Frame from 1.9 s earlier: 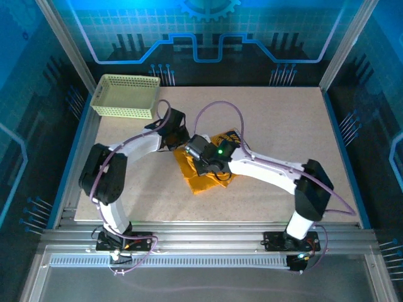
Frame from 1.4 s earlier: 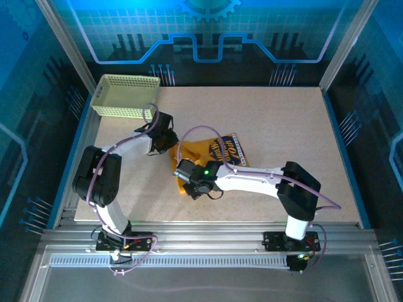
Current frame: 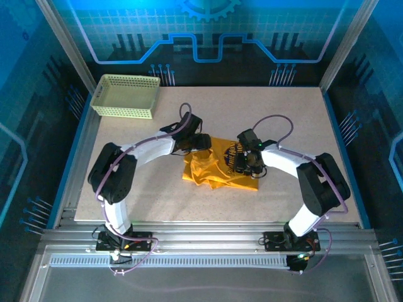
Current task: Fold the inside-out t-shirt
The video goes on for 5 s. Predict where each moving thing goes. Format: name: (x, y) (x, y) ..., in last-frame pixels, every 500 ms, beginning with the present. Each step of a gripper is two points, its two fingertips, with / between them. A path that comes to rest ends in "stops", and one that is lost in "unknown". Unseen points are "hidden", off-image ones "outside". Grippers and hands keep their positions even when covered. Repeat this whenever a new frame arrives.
robot's left gripper: (195, 146)/(207, 144) (191, 168)/(201, 167) (198, 166)/(198, 166) (185, 152)/(185, 152) (185, 178)/(188, 178) (187, 176)/(188, 176) (185, 167)/(186, 167) (171, 173)/(184, 173) (190, 179)/(198, 178) (193, 162)/(196, 161) (188, 142)/(199, 138)
robot's right gripper: (238, 166)/(250, 168) (247, 167)/(259, 170) (252, 175)/(257, 177) (255, 157)/(255, 158) (251, 170)/(261, 172) (250, 182)/(254, 183) (256, 176)/(257, 176) (250, 176)/(264, 178) (239, 150)/(252, 151) (240, 174)/(251, 176) (233, 155)/(247, 157)

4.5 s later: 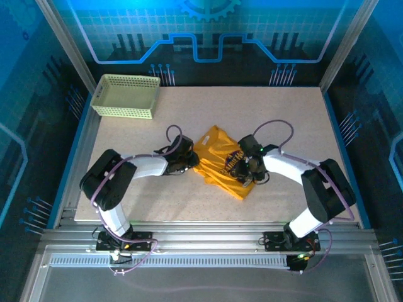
robot's left gripper: (193, 162)/(196, 160) (188, 142)/(198, 138) (192, 155)/(202, 151) (196, 148)/(205, 144) (205, 146)/(207, 145) (203, 148)/(205, 148) (185, 151)/(196, 144) (197, 146)/(205, 142) (196, 148)/(203, 145) (207, 138)/(207, 138) (199, 147)/(199, 147)
robot's right gripper: (240, 174)/(251, 176) (233, 154)/(247, 157) (232, 137)/(245, 139) (228, 135)/(240, 136) (230, 138)/(237, 139) (234, 130)/(235, 130) (233, 134)/(238, 135) (233, 134)/(239, 135) (234, 134)/(239, 135) (233, 135)/(240, 136) (235, 138)/(236, 138)

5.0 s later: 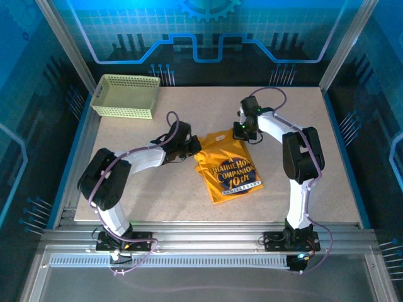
yellow printed t-shirt: (227, 166) (227, 166) (229, 159) (230, 158) (230, 159) (230, 159) (228, 155) (225, 133) (224, 117) (226, 136) (227, 151)
robot's left gripper: (199, 147)/(199, 147) (197, 146)/(197, 146) (200, 138)/(201, 137) (187, 141)/(198, 136) (193, 144)/(203, 139) (200, 139)/(204, 137) (202, 132)/(202, 132) (202, 99)/(203, 99) (206, 83)/(206, 83) (211, 142)/(212, 142) (209, 148)/(210, 148)
robot's right gripper: (235, 138)/(236, 138) (236, 137)/(236, 137) (237, 124)/(238, 124) (235, 122)/(245, 123) (233, 129)/(244, 130) (234, 132)/(238, 132) (238, 126)/(239, 126) (242, 100)/(242, 101) (244, 86)/(245, 86) (249, 140)/(249, 140) (248, 148)/(249, 148)

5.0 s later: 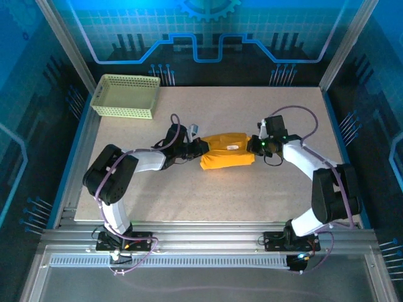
yellow printed t-shirt: (227, 151) (225, 141) (224, 167) (223, 163) (223, 163) (223, 165) (224, 165) (223, 169) (223, 169) (228, 164) (249, 143)
robot's left gripper: (209, 148)/(210, 148) (206, 136)/(207, 136) (207, 161)/(208, 161) (203, 146)/(204, 146) (194, 154)/(202, 151) (190, 164)/(204, 161) (202, 171)/(205, 171) (197, 183)/(201, 183) (185, 163)/(197, 162) (165, 162)/(180, 156) (157, 158)/(174, 150)
robot's right gripper: (248, 148)/(249, 148) (245, 137)/(246, 138) (247, 160)/(248, 160) (244, 146)/(245, 146) (243, 152)/(251, 152) (241, 167)/(255, 168) (246, 175)/(246, 176) (245, 186)/(250, 187) (236, 169)/(253, 169) (223, 175)/(242, 174) (244, 146)/(261, 146)

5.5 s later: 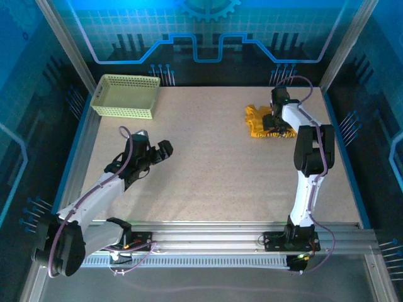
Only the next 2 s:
yellow printed t-shirt: (271, 121) (278, 115) stops
robot's left gripper: (149, 155)/(168, 146) (146, 153)/(165, 145) (131, 140)/(154, 136) (131, 143)/(153, 143) (132, 140)/(153, 141)
robot's right gripper: (269, 127)/(286, 126) (276, 118)/(294, 116) (268, 121)/(290, 119) (268, 145)/(290, 143) (259, 144)/(281, 140)

